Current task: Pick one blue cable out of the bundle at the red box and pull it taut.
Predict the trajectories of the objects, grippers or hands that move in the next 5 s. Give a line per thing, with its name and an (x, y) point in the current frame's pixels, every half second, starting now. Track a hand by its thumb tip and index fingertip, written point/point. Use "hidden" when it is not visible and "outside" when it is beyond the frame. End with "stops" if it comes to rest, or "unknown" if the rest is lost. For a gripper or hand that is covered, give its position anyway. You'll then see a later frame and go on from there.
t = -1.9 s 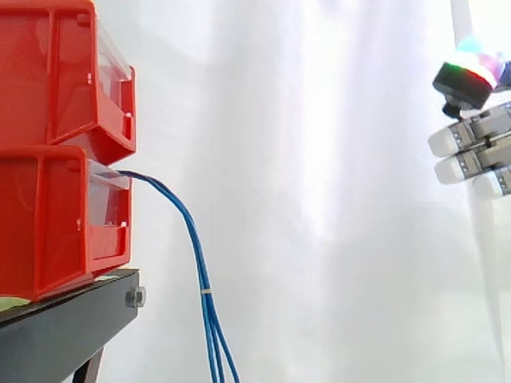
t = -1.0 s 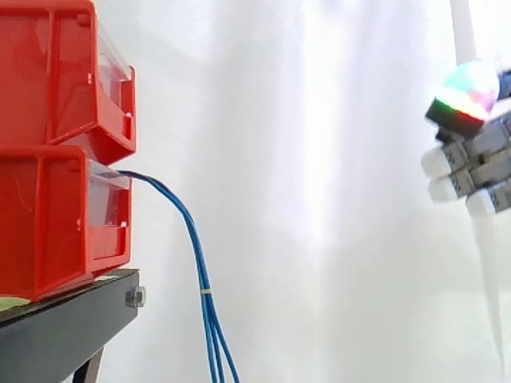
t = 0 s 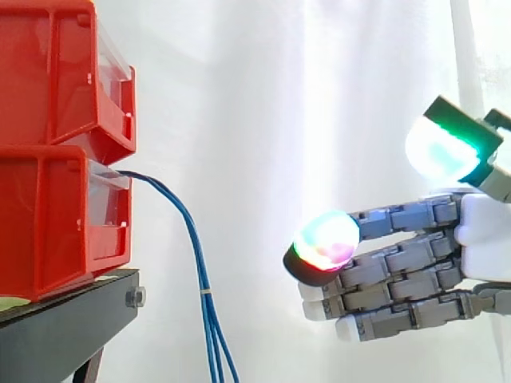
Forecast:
five-fingered robot hand: (431, 149)/(322, 245) (334, 302)/(233, 381) (242, 262)/(128, 364) (243, 174)/(126, 274) (259, 201)/(145, 295) (276, 228)/(163, 315) (292, 255)/(181, 335) (275, 291)/(196, 341) (273, 290)/(188, 342) (263, 302)/(179, 346) (258, 297)/(171, 339)

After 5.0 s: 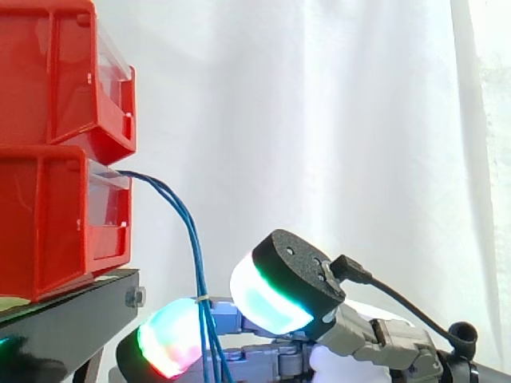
five-fingered robot hand: (258, 297)/(171, 339) (252, 297)/(169, 338) (247, 296)/(167, 336) (241, 298)/(166, 335) (232, 310)/(168, 336) (231, 306)/(169, 330) (236, 282)/(164, 319) (229, 277)/(164, 309) (229, 295)/(171, 321) (227, 300)/(172, 325) (230, 288)/(176, 311)

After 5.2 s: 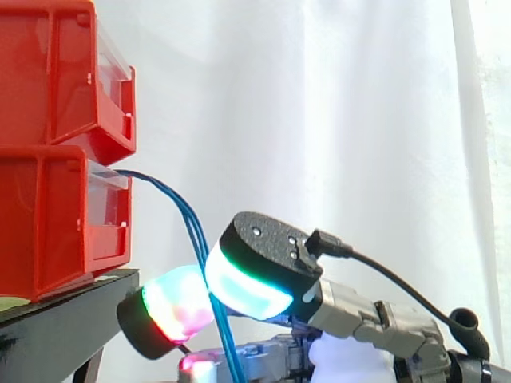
blue cable: (200, 251) (227, 252) (242, 258) (274, 249) (287, 238) (293, 211) (290, 214) (292, 213) (292, 210) (295, 212) (299, 203)
tied blue cable bundle: (200, 253) (226, 253) (237, 254) (261, 241) (275, 228) (287, 207) (286, 211) (288, 212) (288, 208) (290, 210) (255, 229)
five-fingered robot hand: (232, 282)/(178, 305) (239, 233)/(193, 262) (254, 243)/(216, 277) (272, 221)/(234, 257) (284, 208)/(248, 244) (301, 190)/(265, 227) (308, 197)/(264, 227) (309, 197)/(267, 225) (305, 190)/(265, 221) (305, 190)/(266, 221) (315, 203)/(271, 215)

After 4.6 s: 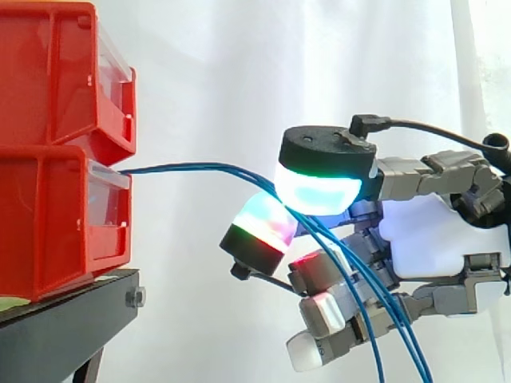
blue cable: (295, 212) (300, 200) (305, 192) (308, 196) (311, 200) (313, 204) (319, 197) (327, 168) (349, 153) (363, 153) (362, 151)
tied blue cable bundle: (291, 211) (246, 234) (209, 251) (203, 251) (198, 251) stops
five-fingered robot hand: (306, 191)/(266, 221) (317, 206)/(273, 214) (323, 213)/(278, 209) (309, 184)/(277, 211) (298, 163)/(276, 214) (297, 172)/(278, 216) (306, 167)/(291, 212) (339, 149)/(328, 192) (357, 137)/(348, 177) (365, 137)/(344, 170) (353, 119)/(342, 169)

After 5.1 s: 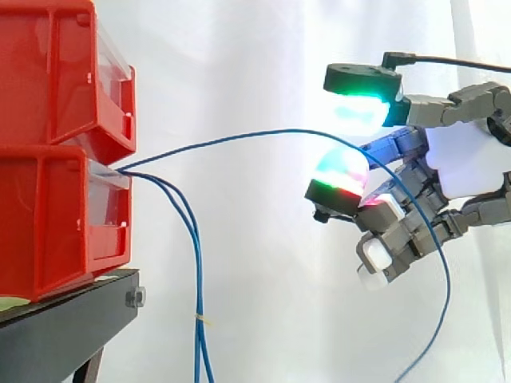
blue cable: (361, 151) (366, 154) (360, 152) (374, 159) (361, 154) (368, 158) (369, 158) (358, 151) (360, 150) (365, 154) (368, 156)
five-fingered robot hand: (350, 114)/(342, 169) (349, 132)/(342, 170) (351, 126)/(342, 169) (353, 133)/(342, 172) (355, 126)/(341, 172) (354, 130)/(340, 172) (354, 127)/(339, 171) (360, 121)/(339, 169) (365, 129)/(339, 168) (361, 131)/(339, 168) (359, 133)/(339, 168)

